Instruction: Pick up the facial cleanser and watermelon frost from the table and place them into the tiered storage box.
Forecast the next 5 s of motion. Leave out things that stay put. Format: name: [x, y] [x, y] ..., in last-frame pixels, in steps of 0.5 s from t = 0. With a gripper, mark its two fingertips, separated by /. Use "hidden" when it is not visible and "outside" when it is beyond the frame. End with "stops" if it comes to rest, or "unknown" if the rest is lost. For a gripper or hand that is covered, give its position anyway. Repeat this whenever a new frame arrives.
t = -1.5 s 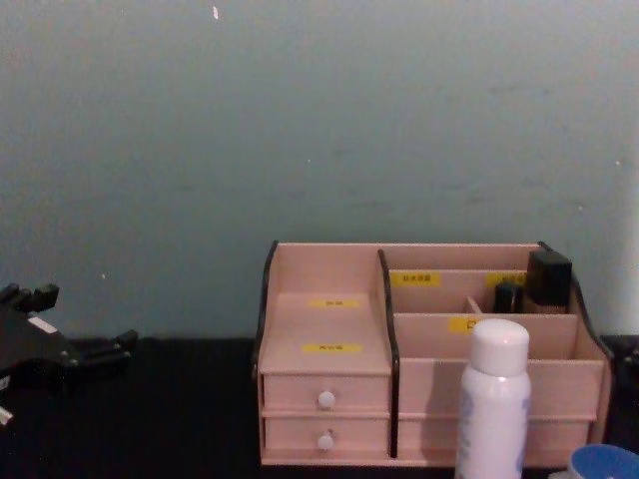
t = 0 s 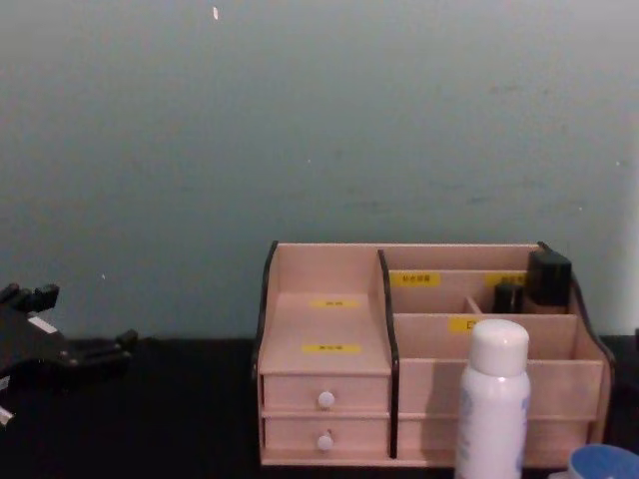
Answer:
white spray bottle: [494, 419] [494, 419] [494, 419] [494, 419] [494, 419] [494, 419] [495, 419] [498, 404] [497, 335] [496, 267] [490, 221]
right gripper: outside [583, 397]/[626, 351] [525, 430]/[589, 369] [483, 436]/[546, 380] [457, 431]/[519, 380] [456, 428]/[517, 382] [460, 422]/[516, 386] [464, 405]/[517, 376] [464, 333]/[519, 309] [464, 262]/[520, 243] [460, 213]/[515, 199]

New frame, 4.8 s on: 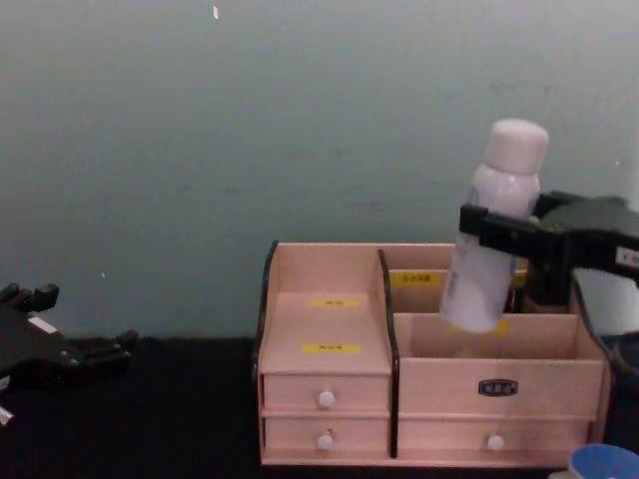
white spray bottle: [495, 227] [482, 213] [465, 221] [451, 241] [445, 259] [444, 269] [442, 273] stops
right gripper: [464, 219]/[521, 203] [454, 205]/[506, 193] [438, 214]/[487, 203] [424, 236]/[470, 224] [418, 256]/[462, 243] [417, 261]/[465, 246] [415, 257]/[470, 239] [413, 253]/[475, 233] [481, 253]/[545, 228] [533, 282]/[594, 254] [559, 354]/[611, 325]

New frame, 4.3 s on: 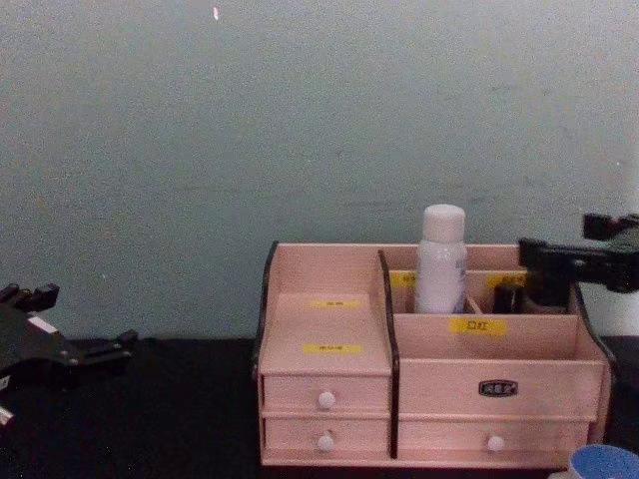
frosted jar with blue lid: [601, 473] [601, 473] [601, 473] [601, 473] [601, 473] [601, 473] [601, 473] [601, 473] [601, 473] [592, 471] [562, 459]
right gripper: [522, 252]/[587, 226] [548, 325]/[604, 297] [575, 398]/[621, 368] [601, 471]/[637, 439] outside outside outside outside outside outside [552, 455]/[591, 419]

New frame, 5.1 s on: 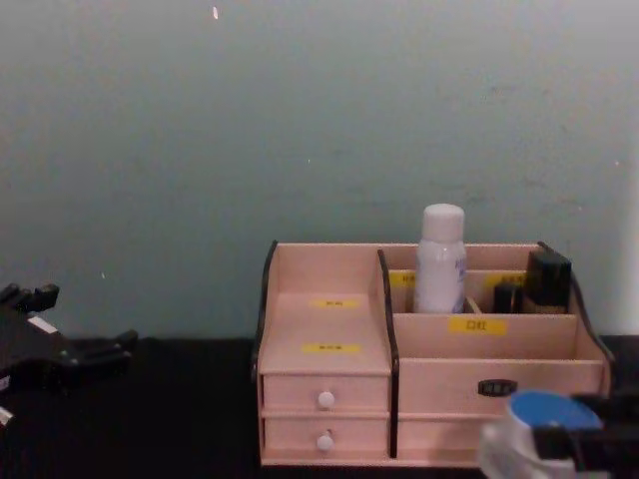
frosted jar with blue lid: [544, 449] [451, 362] [385, 309] [366, 304] [347, 298] [344, 304] [341, 308] stops
right gripper: [535, 442]/[573, 406] [438, 347]/[477, 321] [371, 290]/[410, 270] [351, 285]/[390, 268] [332, 279]/[369, 266] [328, 285]/[365, 273] [324, 289]/[361, 277] [323, 290]/[364, 277] [332, 288]/[390, 271] [402, 271]/[461, 253] [472, 254]/[533, 235]

